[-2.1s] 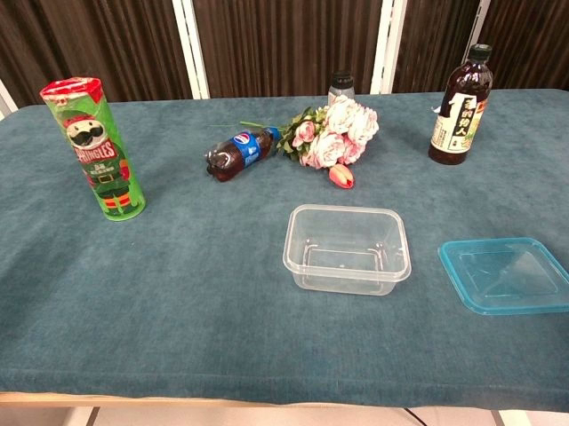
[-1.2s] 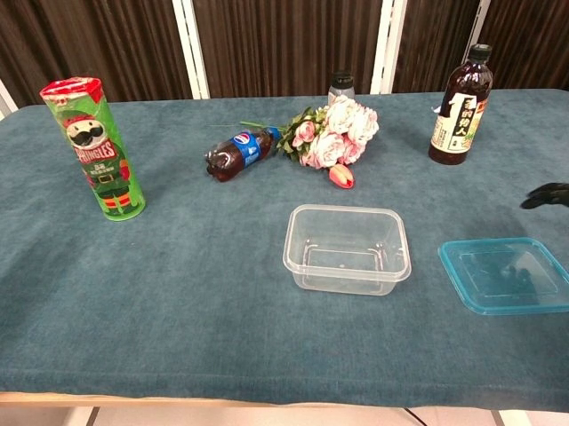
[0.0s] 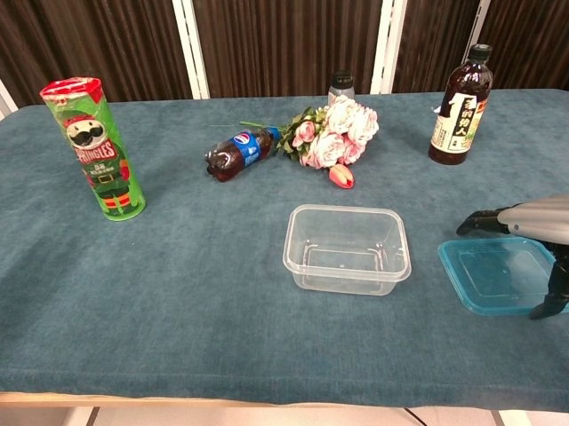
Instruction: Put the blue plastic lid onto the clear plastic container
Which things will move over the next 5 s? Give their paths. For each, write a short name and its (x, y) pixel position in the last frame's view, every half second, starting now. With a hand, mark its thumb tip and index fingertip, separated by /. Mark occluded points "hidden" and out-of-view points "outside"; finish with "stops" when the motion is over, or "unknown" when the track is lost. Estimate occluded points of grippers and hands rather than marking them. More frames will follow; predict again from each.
blue plastic lid: (509, 276) (510, 275) (507, 272) (505, 259) (491, 221) (448, 192) (391, 210) (358, 227) (356, 231) (348, 232) (347, 234)
five-fingered robot hand: (530, 316)/(457, 233) (529, 317)/(460, 235) (528, 312)/(463, 234) (523, 300)/(462, 221) (507, 264)/(452, 179) (459, 236)/(416, 145) (394, 251)/(368, 162) (356, 268)/(344, 181) (355, 272)/(340, 187) (347, 273)/(333, 189) (345, 274)/(333, 191)

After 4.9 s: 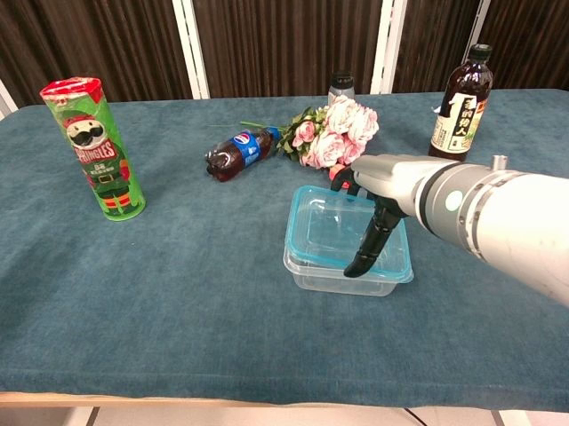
blue plastic lid: (347, 233) (346, 235) (347, 235) (352, 232) (358, 234) (360, 234) stops
clear plastic container: (347, 249) (345, 249) (346, 246) (351, 244) (357, 246) stops
five-fingered robot hand: (346, 273)/(333, 190) (343, 276)/(331, 194) (347, 279)/(328, 199) (356, 279)/(327, 202) (365, 280)/(331, 205) (373, 280)/(333, 197) (416, 266)/(361, 179) (378, 244)/(334, 181) (356, 234)/(310, 185) (357, 251)/(308, 205) (351, 259)/(302, 212)

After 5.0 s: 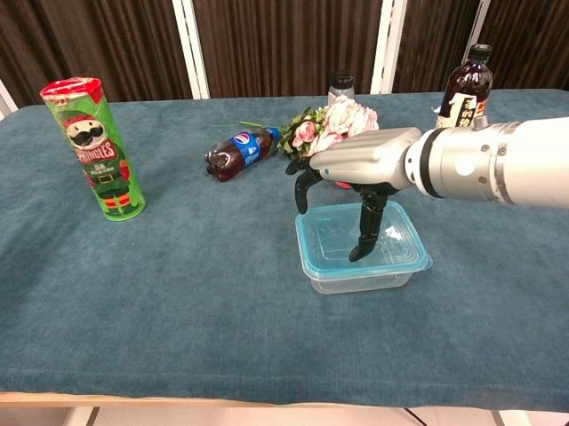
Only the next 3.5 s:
five-fingered robot hand: (351, 259)/(302, 212) (348, 261)/(304, 217) (347, 263)/(304, 220) (347, 263)/(307, 221) (348, 260)/(309, 218) (360, 240)/(318, 197) (469, 199)/(413, 112) outside

